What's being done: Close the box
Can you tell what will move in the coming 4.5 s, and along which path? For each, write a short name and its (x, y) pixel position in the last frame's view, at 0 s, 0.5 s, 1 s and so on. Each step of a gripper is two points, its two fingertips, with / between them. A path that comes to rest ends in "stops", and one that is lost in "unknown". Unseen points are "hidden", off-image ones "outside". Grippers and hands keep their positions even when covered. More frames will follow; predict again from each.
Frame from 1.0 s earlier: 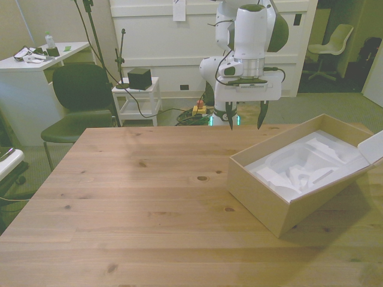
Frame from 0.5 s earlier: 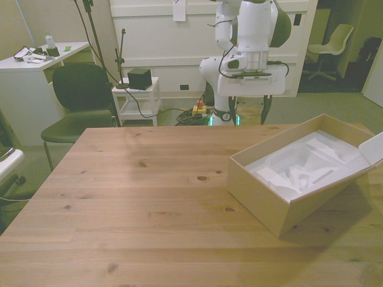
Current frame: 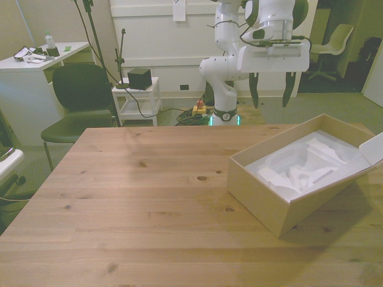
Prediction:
gripper: (262, 105)/(287, 104) (283, 78)/(309, 78) (325, 64)/(350, 66) (363, 61)/outside outside outside outside outside outside (359, 84)/outside

